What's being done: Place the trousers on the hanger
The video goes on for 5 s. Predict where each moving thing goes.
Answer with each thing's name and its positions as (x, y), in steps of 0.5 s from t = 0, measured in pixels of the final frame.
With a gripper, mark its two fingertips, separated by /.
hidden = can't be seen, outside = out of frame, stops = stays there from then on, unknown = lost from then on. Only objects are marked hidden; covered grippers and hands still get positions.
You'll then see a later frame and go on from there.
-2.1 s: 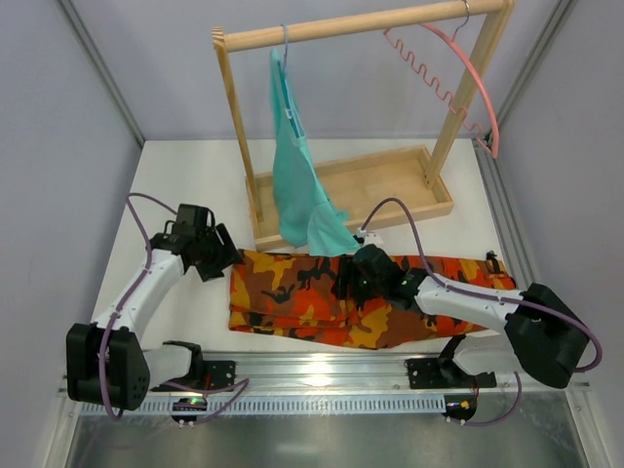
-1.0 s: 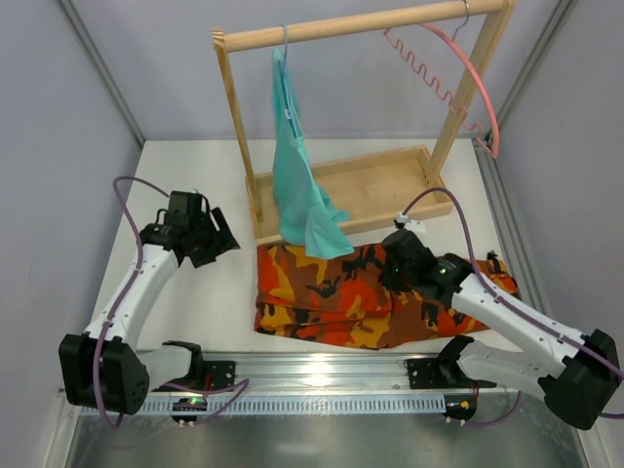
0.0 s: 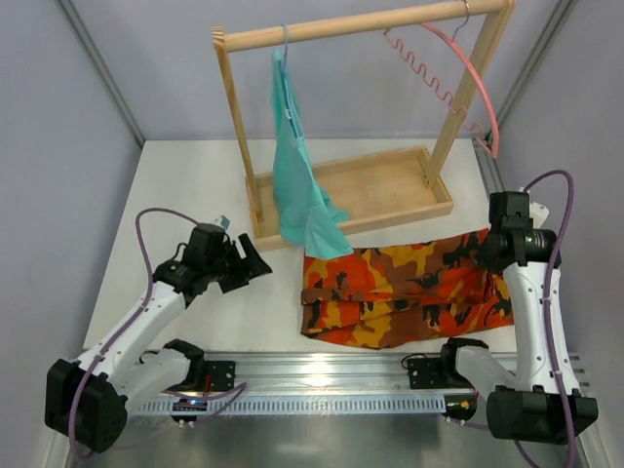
orange camouflage trousers: (407, 292) (411, 292) (414, 290) (398, 292) (407, 296) (394, 296) (390, 297) (376, 297) (347, 296) (341, 295) (330, 296)
robot's left gripper: (249, 281)/(271, 270) (270, 287)/(289, 275) (281, 292)/(302, 282) (258, 247)/(283, 238) (265, 272)/(286, 266) (279, 287)/(296, 278) (281, 281)/(291, 276) (250, 261)/(250, 261) (167, 255)/(168, 255) (150, 269)/(150, 269) (131, 251)/(148, 238)
robot's right gripper: (490, 267)/(490, 267) (511, 271)/(511, 271) (502, 262)/(502, 262) (421, 262)/(421, 262) (355, 307)/(355, 307) (286, 294)/(286, 294) (273, 294)/(273, 294) (274, 297)/(292, 294) (344, 284)/(364, 289) (392, 259)/(403, 271) (369, 256)/(377, 266)

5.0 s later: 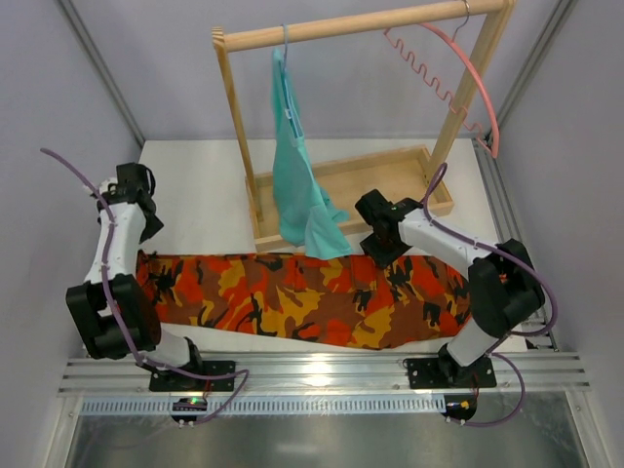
robot's left gripper: (131, 251)/(148, 238) (162, 269)/(178, 256) (168, 271)/(179, 262) (173, 266)/(175, 265) (173, 265)/(183, 255) (182, 272)/(193, 260) (184, 275)/(196, 261) (186, 272)/(197, 258) (187, 271)/(197, 258) (190, 266)/(193, 263) (190, 265)/(196, 255)
robot's right gripper: (369, 256)/(377, 266) (373, 261)/(379, 269) (377, 260)/(377, 260) (357, 248)/(369, 262) (344, 257)/(356, 271) (350, 271)/(350, 271) stops

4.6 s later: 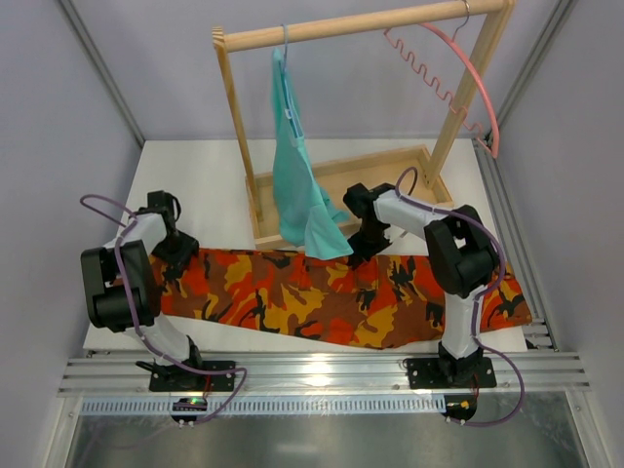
orange camouflage trousers: (328, 293) (328, 293) (328, 293) (328, 293) (327, 292) (325, 289) (328, 283) (325, 280) (320, 280) (322, 284) (324, 289)
robot's left gripper: (188, 268)/(195, 257) (190, 265)/(196, 255) (193, 261)/(198, 251) (195, 257)/(197, 255) (193, 258)/(193, 258) (185, 251)/(185, 250) (180, 234)/(180, 234) (192, 236)/(192, 236) (185, 246)/(185, 246) (180, 257)/(180, 257) (177, 271)/(177, 271)
robot's right gripper: (355, 269)/(355, 269) (353, 271)/(353, 271) (353, 271)/(353, 271) (353, 271)/(353, 271) (353, 266)/(353, 266) (352, 258)/(352, 258) (352, 254)/(352, 254) (352, 250)/(352, 250) (347, 244)/(354, 252) (360, 246)/(371, 259) (377, 250)/(386, 264)

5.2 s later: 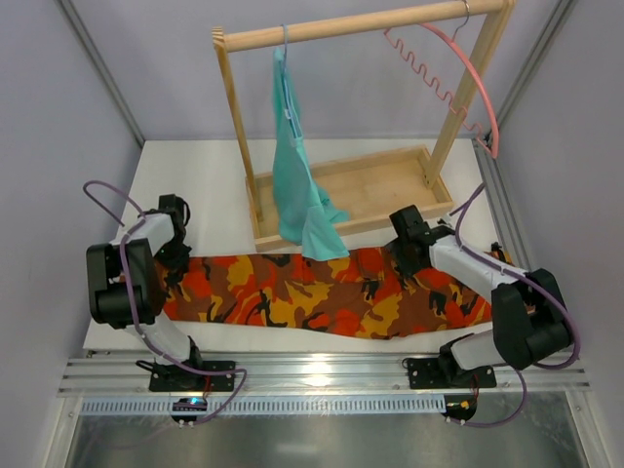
robot's left gripper: (176, 273)/(176, 273) (160, 274)/(175, 256) (136, 307)/(143, 291) (151, 316)/(156, 303) (157, 299)/(162, 283) (133, 307)/(134, 298) (138, 316)/(139, 307) (137, 313)/(138, 302) (140, 309)/(140, 298) (142, 301)/(142, 290) (141, 298)/(141, 286)
robot's right gripper: (393, 254)/(403, 268) (420, 263)/(427, 278) (447, 261)/(453, 275) (461, 271)/(465, 284) (466, 269)/(471, 282) (468, 268)/(473, 280) stops

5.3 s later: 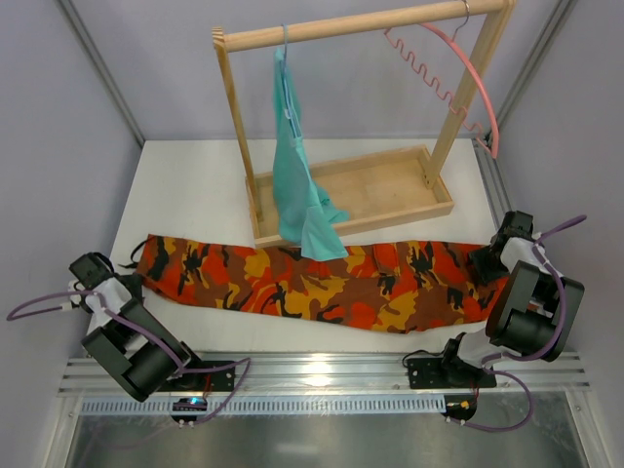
robot's left gripper: (142, 297)/(141, 285) (144, 298)/(143, 287) (147, 299)/(146, 288) (146, 291)/(146, 290) (145, 290)/(145, 290) (143, 290)/(143, 290) (141, 291)/(141, 291) (141, 292)/(141, 292) (140, 294)/(140, 294) (139, 297)/(139, 296) (138, 304)/(138, 303)
robot's right gripper: (470, 267)/(475, 278) (470, 267)/(475, 278) (470, 266)/(476, 279) (499, 270)/(509, 292) (507, 301)/(508, 305) (513, 303)/(513, 303) (517, 300)/(517, 300) (485, 259)/(491, 270) (481, 265)/(484, 273) (486, 266)/(489, 274) (494, 271)/(497, 279)

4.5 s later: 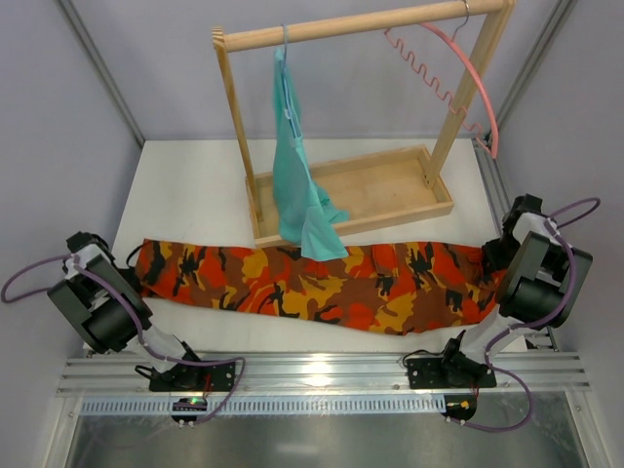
orange camouflage trousers: (332, 285) (332, 286) (331, 287) (331, 288) (331, 288) (333, 288) (347, 289) (360, 290) (362, 291) (354, 291) (354, 292)
robot's left gripper: (139, 297)/(139, 297) (137, 306)/(137, 301) (125, 309)/(126, 289) (128, 310)/(129, 289) (141, 310)/(141, 293) (121, 282)/(121, 282) (193, 251)/(193, 251) (252, 302)/(252, 302) (247, 291)/(263, 284) (222, 275)/(237, 263) (213, 266)/(227, 253)
robot's right gripper: (487, 266)/(489, 274) (495, 271)/(497, 279) (495, 271)/(498, 279) (494, 271)/(498, 278) (491, 267)/(495, 277) (463, 240)/(471, 250) (435, 223)/(450, 235) (392, 270)/(406, 275) (340, 311)/(359, 314) (267, 304)/(288, 305) (261, 302)/(284, 303)

